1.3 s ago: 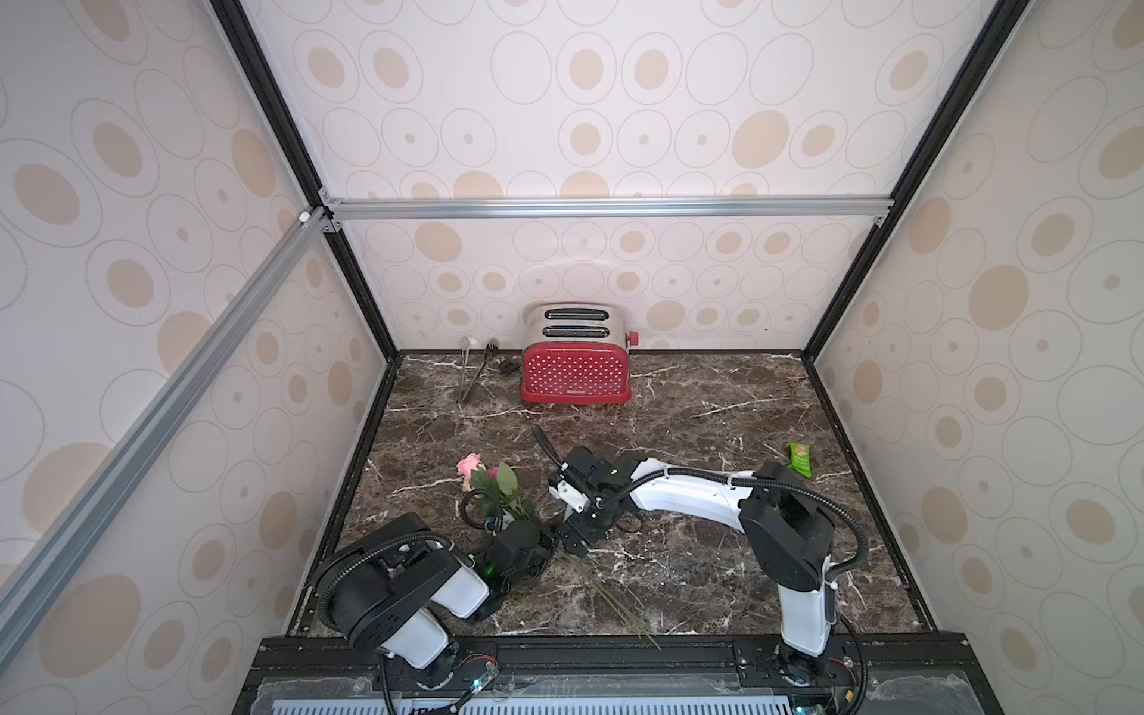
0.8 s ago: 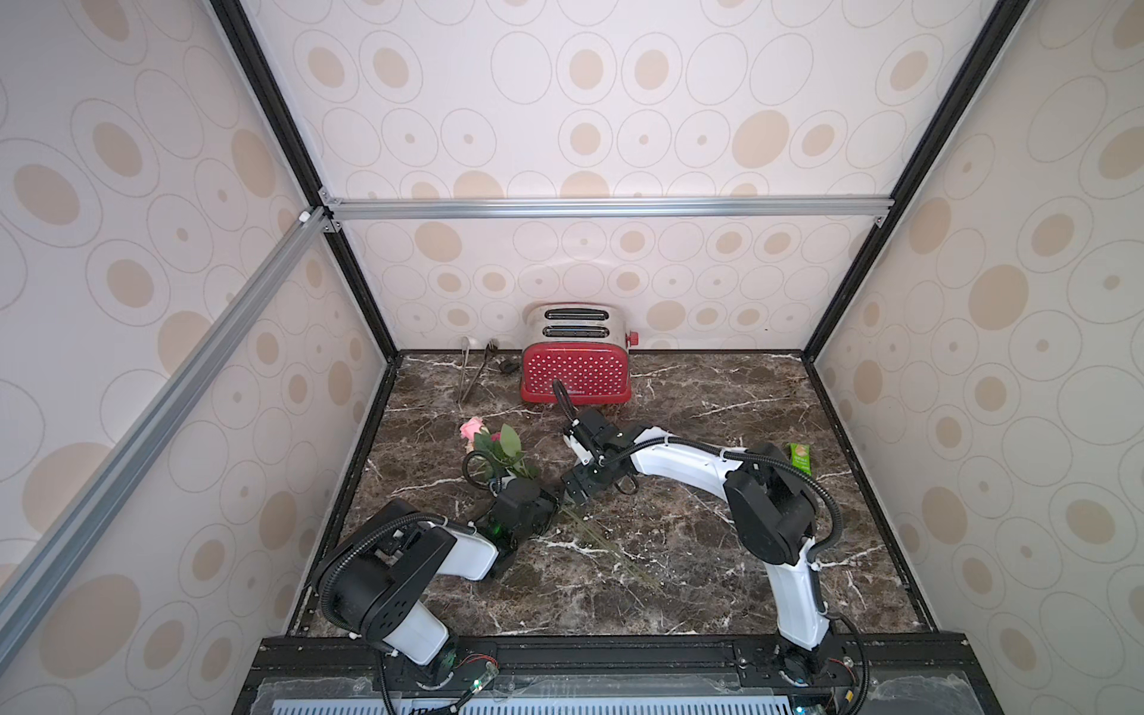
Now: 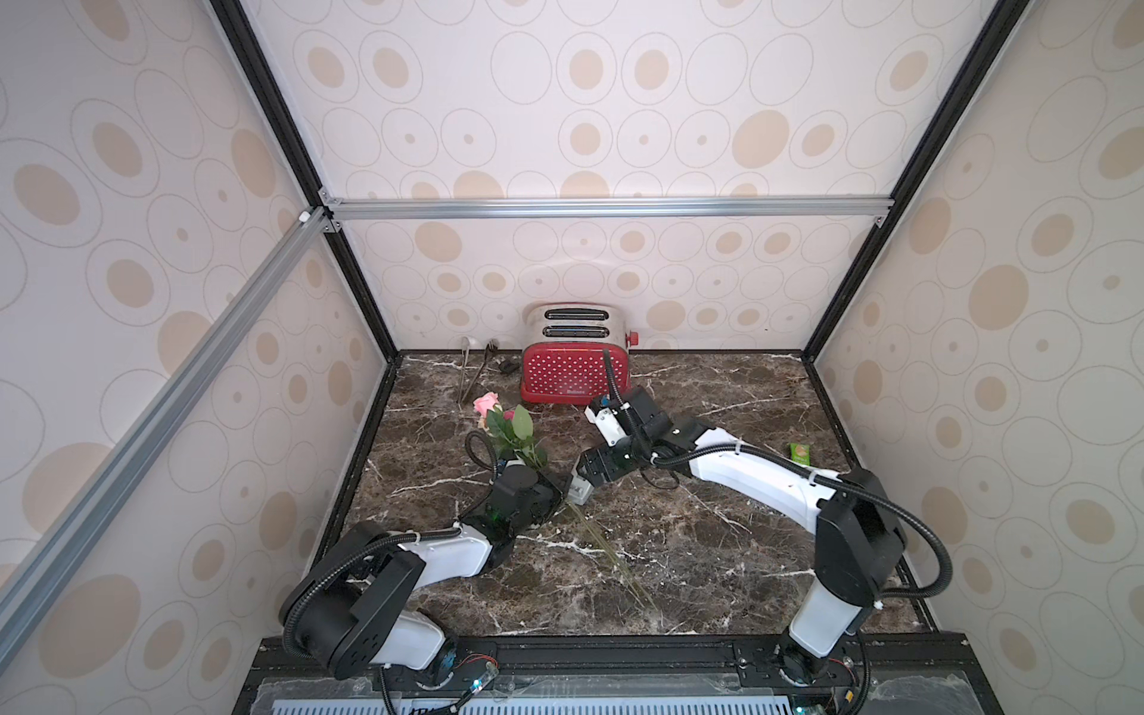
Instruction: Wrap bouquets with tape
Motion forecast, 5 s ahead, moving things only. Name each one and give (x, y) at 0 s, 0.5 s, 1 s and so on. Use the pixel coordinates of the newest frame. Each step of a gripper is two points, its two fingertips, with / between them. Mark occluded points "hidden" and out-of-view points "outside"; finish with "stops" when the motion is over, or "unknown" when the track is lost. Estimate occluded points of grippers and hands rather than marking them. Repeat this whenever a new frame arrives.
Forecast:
pink rose bouquet: (554, 486) (561, 470) (561, 470) (561, 469) (560, 468) (560, 472) (561, 471) (624, 454) (661, 459) (676, 480) (677, 483)
robot's left gripper: (571, 477)/(571, 476) (579, 456)/(579, 455) (579, 458)/(579, 458) (581, 457)/(581, 457) (579, 453)/(580, 452) (572, 464)/(580, 449) (578, 450)/(578, 450) (562, 457)/(580, 433) (512, 461)/(538, 436) (449, 479)/(488, 456) (407, 477)/(450, 459)
robot's right gripper: (577, 470)/(609, 454) (574, 487)/(580, 482) (568, 495)/(577, 489) (562, 494)/(571, 489) (565, 489)/(566, 489) (573, 492)/(575, 491) (575, 494)/(575, 494) (612, 480)/(613, 479) (682, 483)/(683, 483) (673, 480)/(709, 483) (726, 464)/(772, 463)

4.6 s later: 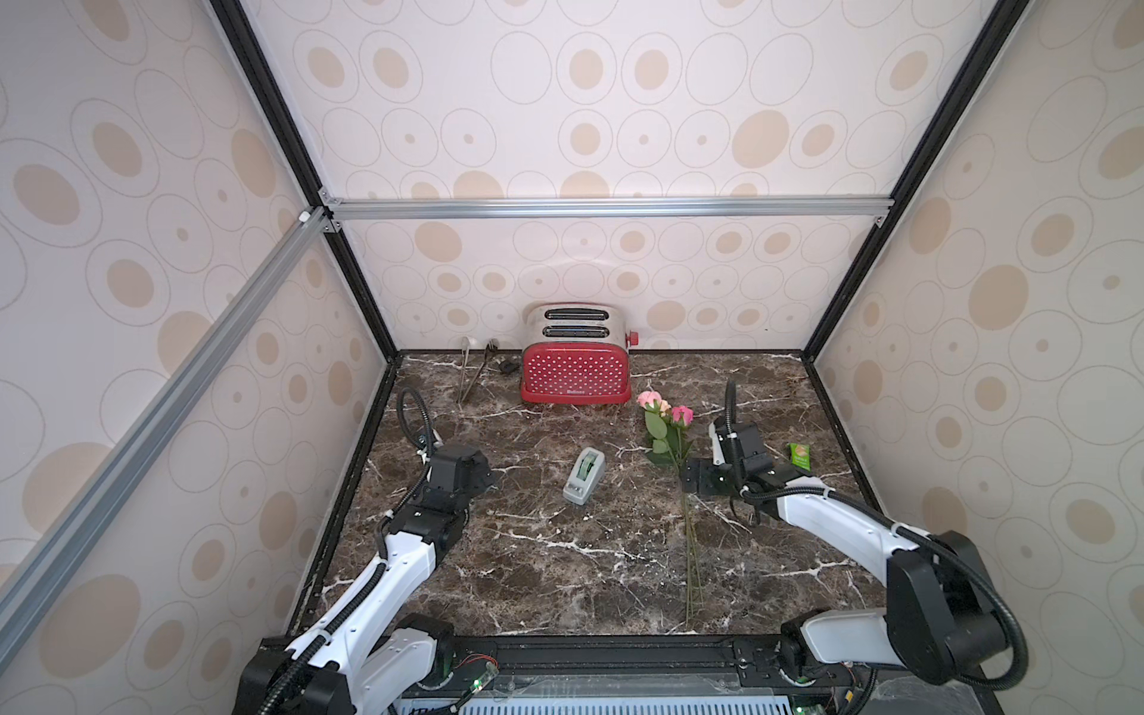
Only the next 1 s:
robot's left gripper: (436, 479)/(477, 456) (409, 475)/(452, 458) (431, 445)/(474, 438)
robot's right gripper: (680, 473)/(720, 475) (726, 467)/(771, 465) (732, 445)/(776, 447)

